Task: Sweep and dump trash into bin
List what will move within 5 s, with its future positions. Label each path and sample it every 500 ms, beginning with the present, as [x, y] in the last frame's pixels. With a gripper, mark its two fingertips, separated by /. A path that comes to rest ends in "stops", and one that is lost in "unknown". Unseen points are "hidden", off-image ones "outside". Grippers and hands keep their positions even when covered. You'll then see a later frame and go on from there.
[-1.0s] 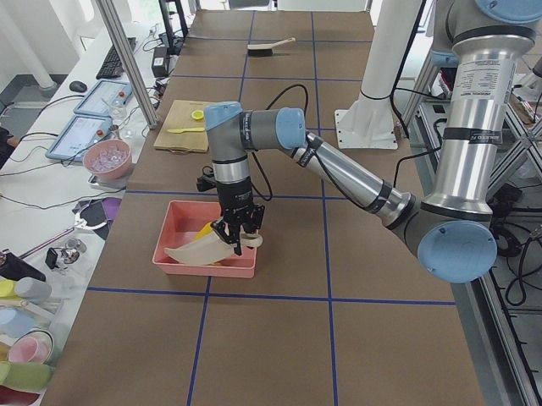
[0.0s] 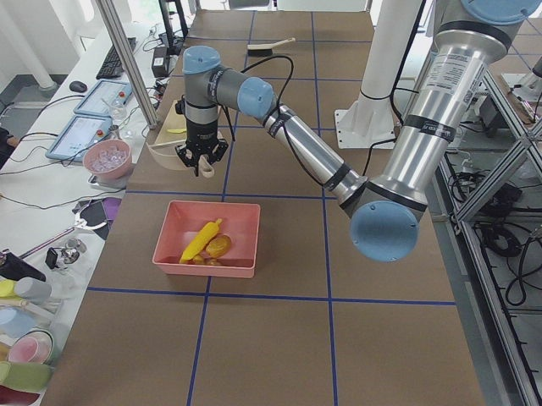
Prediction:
beige dustpan: [180, 155] [216, 148] [242, 145] [251, 150] [254, 157] [257, 161] stops
robot's left gripper: [201, 170]/[211, 168] [228, 160]/[236, 159] [241, 164]/[249, 163] [243, 168]/[251, 168] [248, 175]/[256, 175] [245, 176]/[258, 176] [226, 165]/[249, 166] [210, 155]/[232, 148] [203, 173]/[216, 157] [224, 222]/[228, 198] [251, 274]/[251, 245]

